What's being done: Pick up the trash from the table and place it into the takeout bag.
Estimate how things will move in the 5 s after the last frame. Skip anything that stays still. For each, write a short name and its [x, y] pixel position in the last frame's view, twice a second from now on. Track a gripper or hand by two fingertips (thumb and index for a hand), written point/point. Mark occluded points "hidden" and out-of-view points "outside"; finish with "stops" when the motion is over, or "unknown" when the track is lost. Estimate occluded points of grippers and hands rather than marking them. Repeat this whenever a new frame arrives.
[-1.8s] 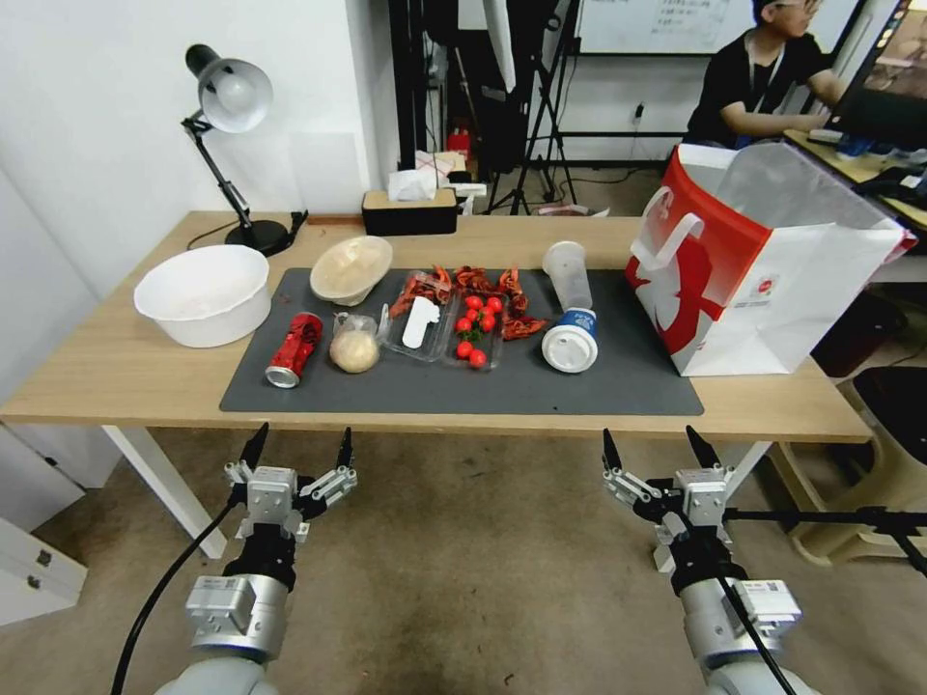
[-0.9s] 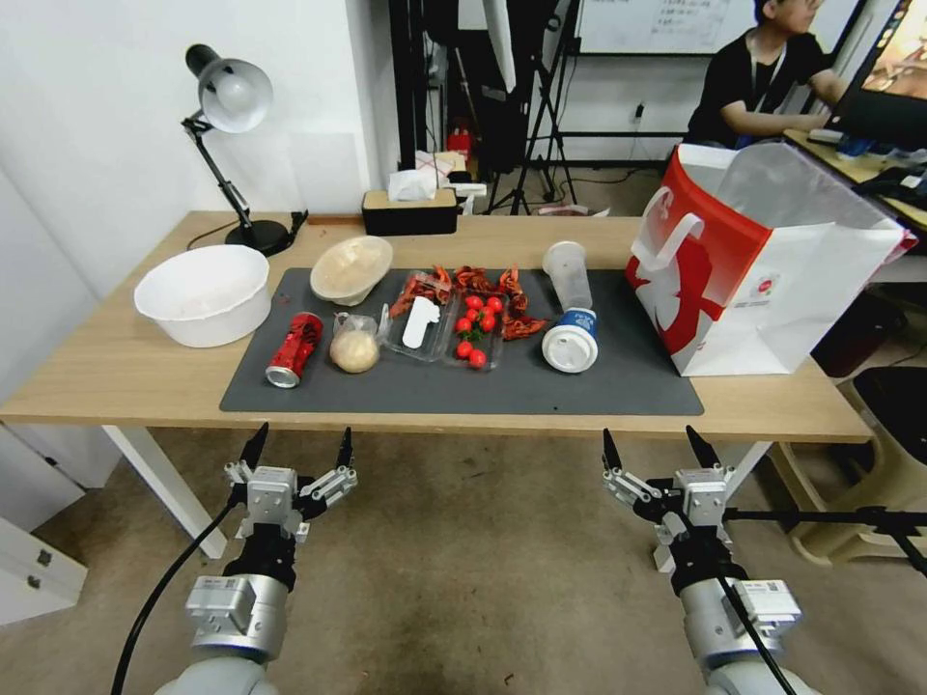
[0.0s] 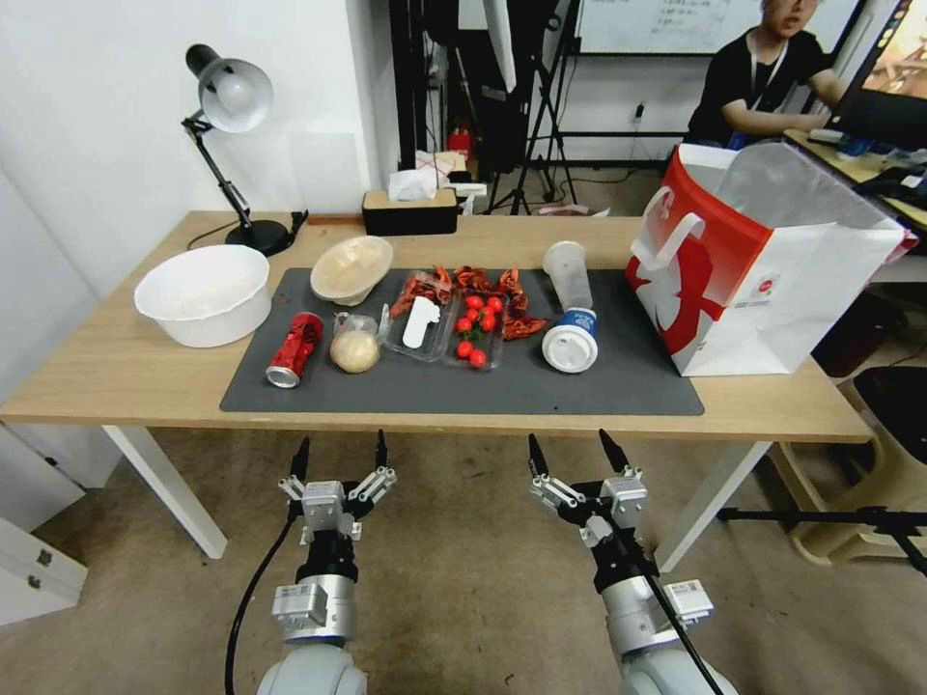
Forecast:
blue paper cup with white lid: [572, 340] [572, 340] [572, 340] [572, 340] [572, 340] [574, 339] [580, 337] [588, 306] [623, 224] [716, 139] hidden
hand on the left: [826, 119]/[836, 120] [826, 119]/[836, 120] [826, 119]/[836, 120] [819, 107]/[829, 107] [787, 46]/[796, 41] [768, 9]/[776, 1] [768, 8]/[778, 1] [770, 10]/[780, 1] [771, 10]/[781, 1] [772, 7]/[781, 0] outside
robot's left gripper: [312, 438]/[382, 431] [314, 439]/[384, 434] [299, 437]/[369, 438] [297, 439]/[366, 440] [293, 438]/[362, 438] [288, 442]/[356, 441] [284, 441]/[353, 439] [285, 440]/[354, 438] [276, 436]/[346, 433] stops
robot's right gripper: [600, 429]/[532, 434] [607, 431]/[540, 436] [629, 400]/[563, 405] [644, 334]/[579, 328] [628, 309]/[566, 299] [609, 336]/[549, 326] [606, 354]/[548, 344] [602, 340]/[562, 333] [650, 212]/[600, 214] [765, 154]/[710, 150] [818, 159]/[735, 150]

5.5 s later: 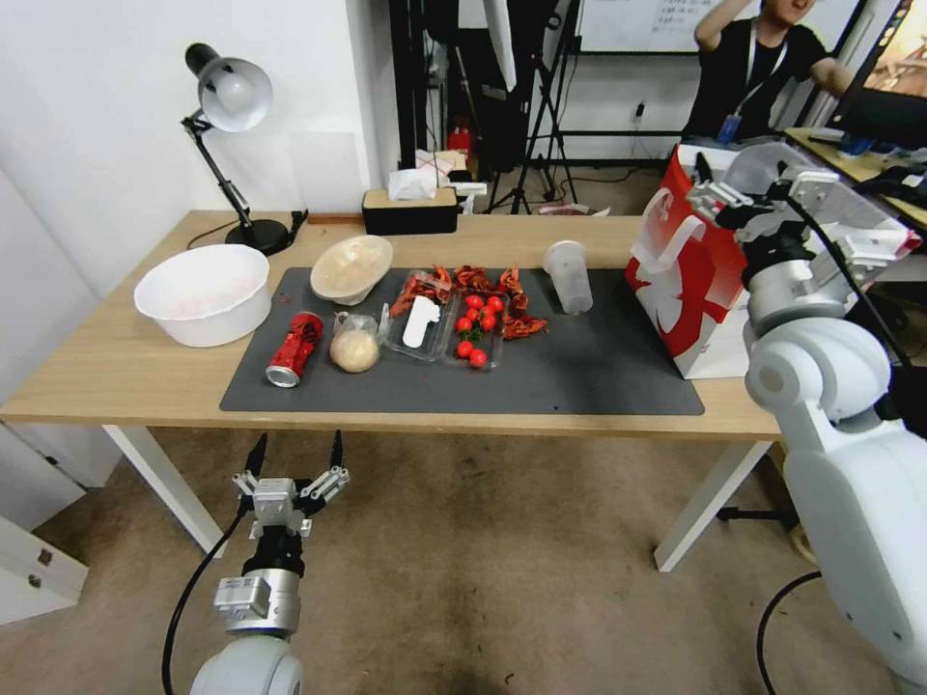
hand on the left: outside outside [742, 81]/[747, 87] outside outside outside outside outside [753, 134]/[759, 140] [754, 123]/[761, 129] [755, 112]/[764, 118]
hand on the right: outside outside [801, 96]/[807, 106] outside outside outside outside outside [772, 99]/[766, 108] [773, 111]/[767, 119] [774, 123]/[769, 131]
robot's left gripper: [268, 435]/[338, 431] [267, 435]/[337, 431] [269, 440]/[340, 437] [275, 446]/[345, 444] [274, 447]/[344, 444] [277, 447]/[346, 445] [280, 445]/[349, 444] stops
robot's right gripper: [784, 157]/[704, 149] [719, 236]/[643, 235] [685, 356]/[615, 356] [676, 430]/[607, 430] [670, 433]/[601, 433] [670, 432]/[602, 432] [636, 361]/[571, 362] [615, 336]/[553, 337] [610, 300]/[552, 301] [605, 292]/[550, 293] [609, 277]/[556, 277]

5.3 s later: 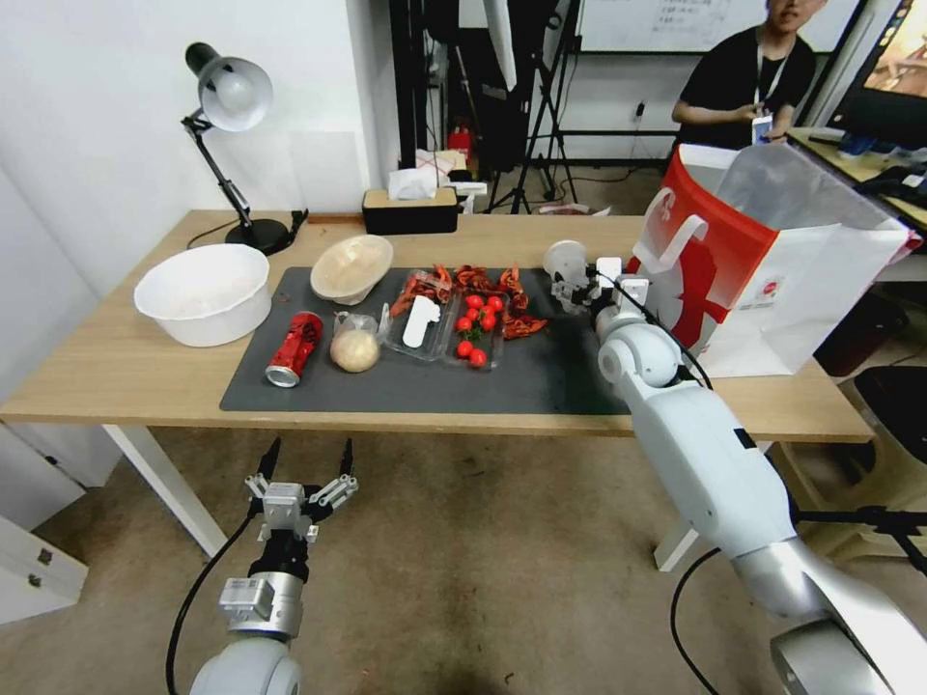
clear plastic cup: [569, 277] [572, 276] [577, 274] [578, 273] [579, 271] [583, 218] [615, 160] [740, 115] [798, 116] hidden hidden
hand on the left: [756, 106]/[765, 111] [769, 100]/[779, 108] [773, 83]/[783, 91] [779, 56]/[789, 57] [791, 51]/[801, 52] [792, 64]/[803, 65] [793, 76]/[803, 77] [787, 81]/[796, 82] [780, 78]/[789, 79] [779, 74]/[788, 75] [775, 70]/[785, 70]
robot's right gripper: [612, 270]/[559, 269] [612, 267]/[561, 266] [613, 272]/[564, 271] [606, 271]/[561, 270] [592, 271]/[571, 271] [585, 221]/[580, 221] [610, 160]/[606, 160] [778, 108]/[774, 107] [819, 115]/[787, 112] [836, 143]/[755, 136] [794, 153]/[713, 143]

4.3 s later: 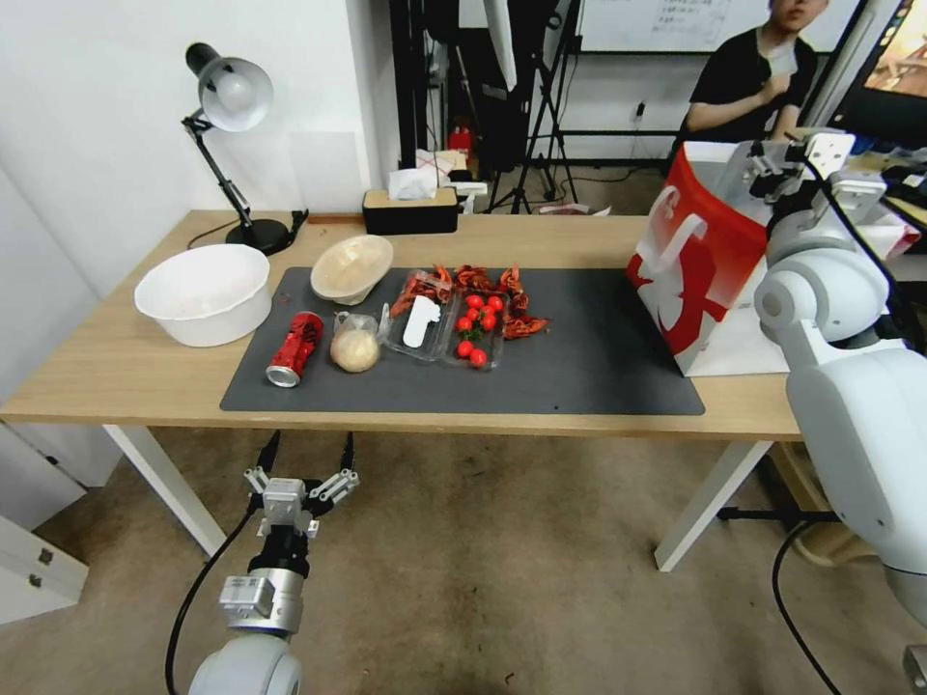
hand on the left: [781, 75]/[789, 77] [776, 72]/[786, 72] [772, 66]/[782, 65] [770, 70]/[779, 70] [766, 69]/[775, 68] [767, 72]/[777, 71] [772, 82]/[782, 84] [769, 58]/[778, 58] [773, 57]/[782, 56] [760, 64]/[769, 66] [754, 68]/[763, 71]
robot's left gripper: [282, 432]/[351, 434] [279, 433]/[349, 434] [279, 431]/[350, 433] [282, 433]/[351, 434] [283, 432]/[352, 434] [282, 434]/[351, 436] [284, 438]/[353, 439] [263, 405]/[332, 403] [258, 308]/[321, 317] [259, 340]/[320, 345] [262, 350]/[320, 350]
robot's right gripper: [838, 135]/[774, 129] [825, 153]/[740, 145] [754, 199]/[675, 193] [719, 327]/[649, 322] [702, 389]/[633, 386] [696, 439]/[629, 434] [689, 444]/[622, 439] [680, 448]/[614, 445] stops

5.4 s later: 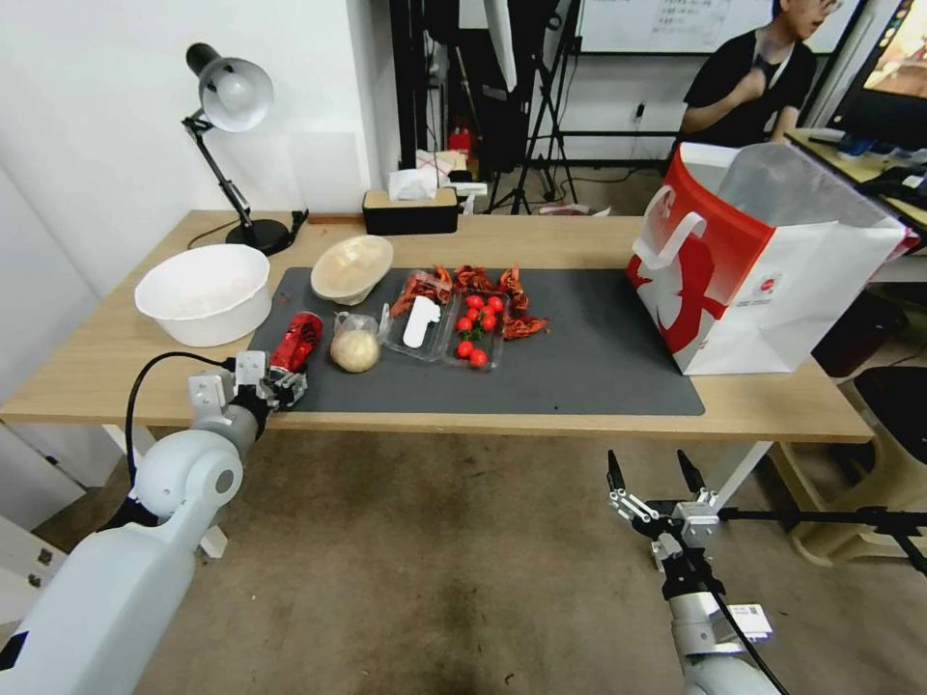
crushed red soda can: [294, 349] [289, 320] [338, 252] [450, 193] [576, 165] [655, 154] [711, 145] [742, 151] [743, 162] hidden hidden
hand on the left: [756, 71]/[765, 74] [763, 82]/[771, 87] [766, 85]/[775, 91] [756, 112]/[761, 123] [750, 127]/[756, 140] outside outside outside [761, 133]/[769, 139] [782, 123]/[794, 127] [790, 100]/[803, 106]
hand on the right: outside outside outside outside outside outside outside outside outside [792, 119]/[792, 128] [798, 105]/[806, 111]
robot's left gripper: [269, 357]/[303, 356] [271, 370]/[301, 368] [276, 313]/[308, 313] [386, 209]/[412, 227] [551, 165]/[575, 187] [643, 122]/[661, 152] [694, 120]/[693, 160] [714, 127]/[709, 167] [721, 124]/[710, 184] [672, 88]/[690, 161] [509, 167]/[565, 191]

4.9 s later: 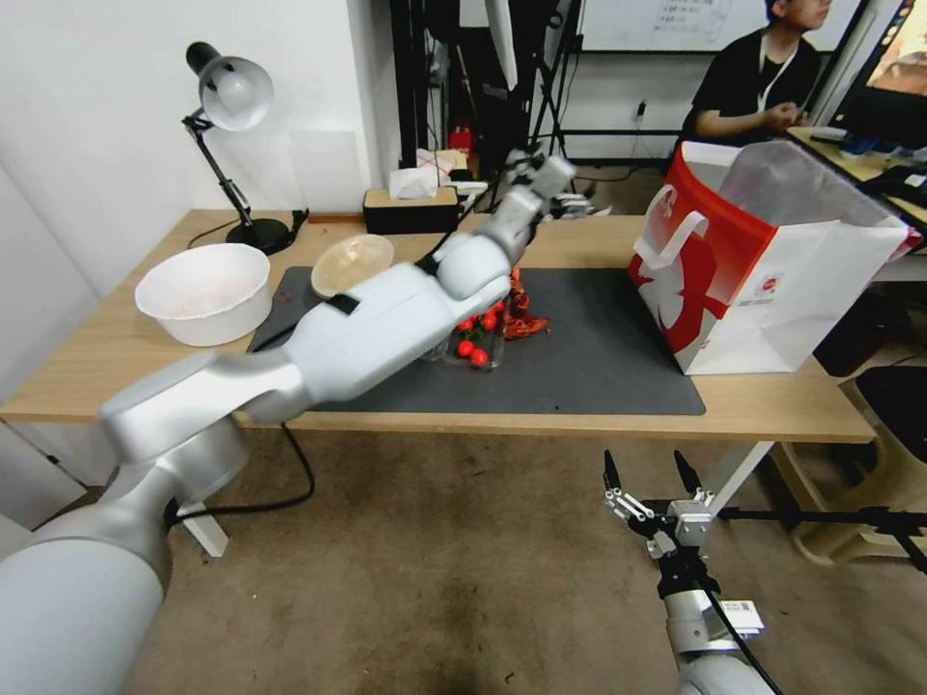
hand on the left: [789, 106]/[802, 114] [792, 84]/[804, 84] [789, 68]/[802, 62] [776, 64]/[791, 58] [782, 62]/[795, 54] [784, 60]/[797, 52] [786, 60]/[799, 52] [781, 64]/[797, 57] [766, 61]/[779, 58] [764, 65]/[776, 66] [768, 78]/[782, 85]
hand on the right: [800, 111]/[807, 119] [795, 88]/[804, 90] [795, 69]/[807, 65] [782, 68]/[794, 67] [787, 64]/[798, 60] [789, 62]/[800, 56] [794, 59]/[805, 50] [792, 59]/[804, 52] [775, 70]/[778, 72] [773, 81]/[773, 86] [779, 84]/[791, 90]
robot's left gripper: [540, 145]/[593, 180] [451, 204]/[509, 215] [388, 243]/[445, 247] [329, 285]/[387, 290] [306, 307]/[365, 311] [285, 379]/[348, 380] [276, 417]/[340, 416] [274, 410]/[338, 410] [298, 354]/[359, 359] [303, 353]/[362, 361] [325, 353]/[380, 363]

